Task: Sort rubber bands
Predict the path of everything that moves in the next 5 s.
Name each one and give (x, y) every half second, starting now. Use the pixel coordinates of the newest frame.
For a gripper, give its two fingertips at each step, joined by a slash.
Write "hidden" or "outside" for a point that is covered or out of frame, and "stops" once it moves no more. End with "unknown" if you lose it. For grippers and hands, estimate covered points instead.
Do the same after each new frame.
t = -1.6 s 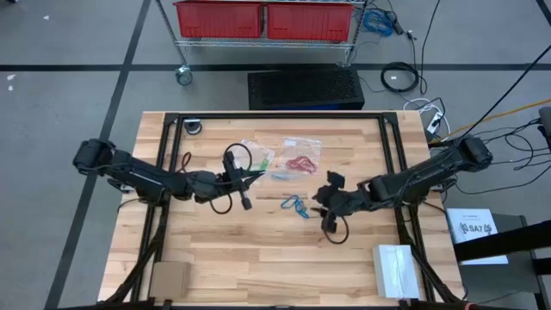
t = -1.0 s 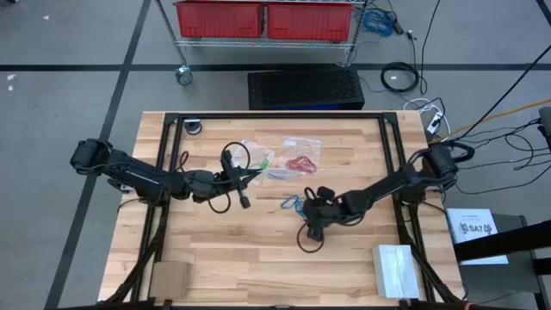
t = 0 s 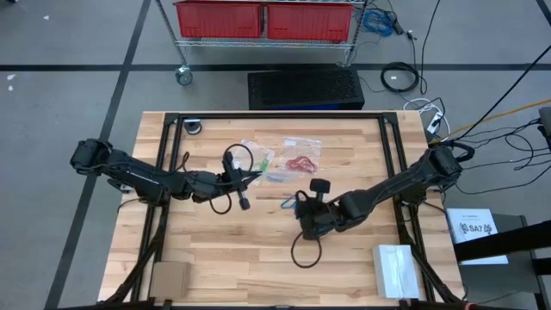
blue rubber band: (300, 203) (295, 195) (290, 186) (287, 179) (287, 176) (285, 182) (284, 180) (283, 179) hidden hidden hidden
robot's right gripper: (300, 205)/(300, 205) (290, 184)/(290, 184) (290, 177)/(290, 177) (291, 173)/(291, 173) (293, 168)/(293, 168) (289, 180)/(289, 180) (288, 176)/(288, 176) (284, 176)/(284, 176) (279, 184)/(279, 184) (280, 181)/(280, 181) (279, 176)/(279, 176)

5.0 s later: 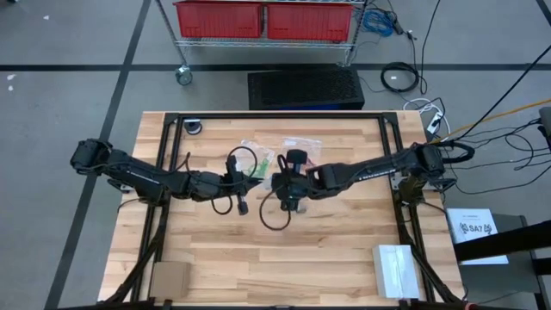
robot's right gripper: (279, 176)/(279, 176) (279, 185)/(279, 177) (281, 182)/(281, 174) (281, 181)/(281, 180) (283, 185)/(283, 185) (281, 188)/(281, 188) (281, 186)/(281, 186) (280, 190)/(281, 182) (296, 192)/(297, 181) (307, 214)/(308, 204) (301, 199)/(303, 189)

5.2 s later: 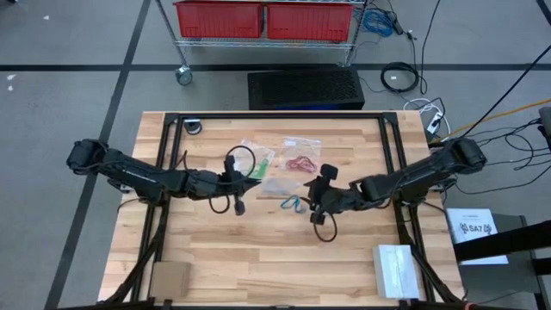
blue rubber band: (300, 207) (300, 207) (300, 207) (300, 207) (300, 207) (300, 207) (300, 207) (300, 207) (300, 207) (295, 206) (287, 206)
robot's right gripper: (301, 196)/(304, 185) (301, 190)/(304, 180) (302, 190)/(306, 177) (304, 192)/(307, 179) (294, 184)/(295, 183) (290, 181)/(290, 181) (288, 179)/(289, 178) (293, 195)/(295, 185) (304, 221)/(306, 208) (300, 215)/(302, 205) (297, 218)/(297, 218)

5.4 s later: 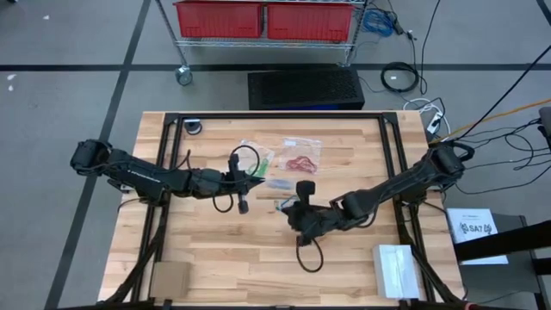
blue rubber band: (281, 205) (282, 189) (282, 176) (282, 173) (282, 173) (282, 176) stops
robot's right gripper: (283, 209)/(283, 209) (281, 187)/(281, 187) (282, 179)/(282, 179) (283, 177)/(283, 177) (281, 176)/(281, 176) (282, 180)/(282, 180) (280, 182)/(280, 181) (280, 196)/(280, 186) (288, 195)/(289, 183) (301, 190)/(305, 178) (295, 181)/(295, 181)

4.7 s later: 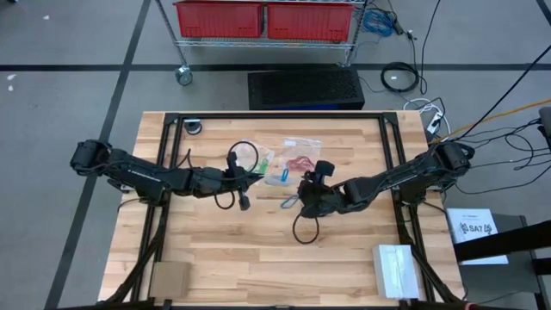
clear zip bag: (281, 180) (285, 183) (284, 182) (278, 174) (274, 171) stops
blue rubber band: (285, 175) (284, 178) (283, 183) (277, 176) (273, 174) stops
blue rubber band: (289, 202) (289, 202) (289, 202) (289, 202) (289, 202) hidden hidden hidden hidden hidden (270, 173)
blue rubber band: (278, 181) (282, 186) (287, 189) (277, 178) (271, 175) stops
robot's right gripper: (299, 187)/(302, 177) (292, 179)/(292, 179) (296, 181)/(297, 180) (300, 214)/(300, 201) (292, 211)/(292, 196) (288, 211)/(288, 197) (290, 212)/(290, 211) (281, 193)/(281, 193) (276, 172)/(276, 172) (274, 171)/(274, 171) (273, 170)/(273, 168)

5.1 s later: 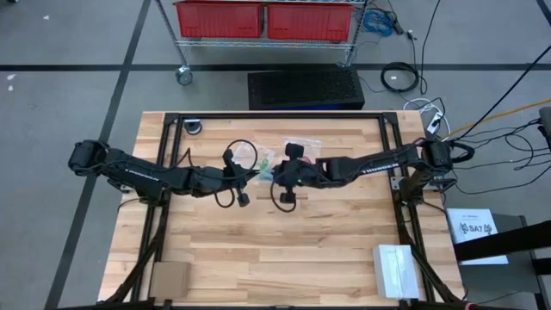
clear zip bag: (272, 174) (274, 175) (275, 175) (275, 179) (282, 186) (299, 185) (302, 188) (297, 194) (292, 200) stops
blue rubber band: (269, 176) (271, 179) (272, 179) (273, 184) (282, 191) (299, 191) (306, 191) (306, 191) (306, 192) (305, 194) (303, 196)
blue rubber band: (270, 173) (275, 173) (279, 174) (279, 180) (285, 191) (302, 192) (308, 192) (307, 193) (307, 193) (305, 195) (304, 197)
blue rubber band: (269, 177) (270, 180) (271, 180) (272, 184) (280, 191) (297, 191) (304, 191) (304, 191) (305, 191) (304, 194) (303, 196)
robot's left gripper: (260, 172)/(260, 172) (260, 172)/(260, 172) (260, 172)/(260, 172) (261, 173)/(261, 173) (266, 177)/(266, 177) (268, 175)/(269, 178) (264, 167)/(267, 174) (264, 168)/(267, 174) (266, 185)/(267, 192) stops
robot's right gripper: (273, 172)/(273, 169) (276, 180)/(278, 168) (302, 180)/(303, 172) (295, 182)/(295, 180) (287, 189)/(287, 188) (311, 191)/(311, 191) (338, 181)/(338, 181) (311, 212)/(312, 207) (322, 195)/(323, 188) (326, 195)/(326, 195) (319, 199)/(319, 199)

